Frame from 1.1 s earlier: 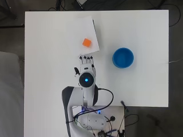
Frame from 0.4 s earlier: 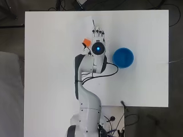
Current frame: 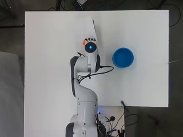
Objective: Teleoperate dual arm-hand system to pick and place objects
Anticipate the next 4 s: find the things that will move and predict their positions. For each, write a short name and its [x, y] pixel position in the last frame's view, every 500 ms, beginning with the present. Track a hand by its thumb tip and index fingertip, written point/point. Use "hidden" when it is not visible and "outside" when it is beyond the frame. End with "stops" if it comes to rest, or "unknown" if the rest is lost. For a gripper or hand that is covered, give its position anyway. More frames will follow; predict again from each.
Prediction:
orange cube: [87, 43] [83, 45] [89, 45] [95, 43] [100, 41] [110, 43] [127, 58] [122, 61] hidden
white five-fingered robot hand: [78, 53]/[86, 39] [84, 51]/[87, 42] [89, 50]/[92, 41] [94, 48]/[98, 39] [100, 46]/[103, 37] [108, 47]/[112, 39] [124, 60]/[132, 53] [117, 57]/[131, 47] [118, 53]/[132, 41]

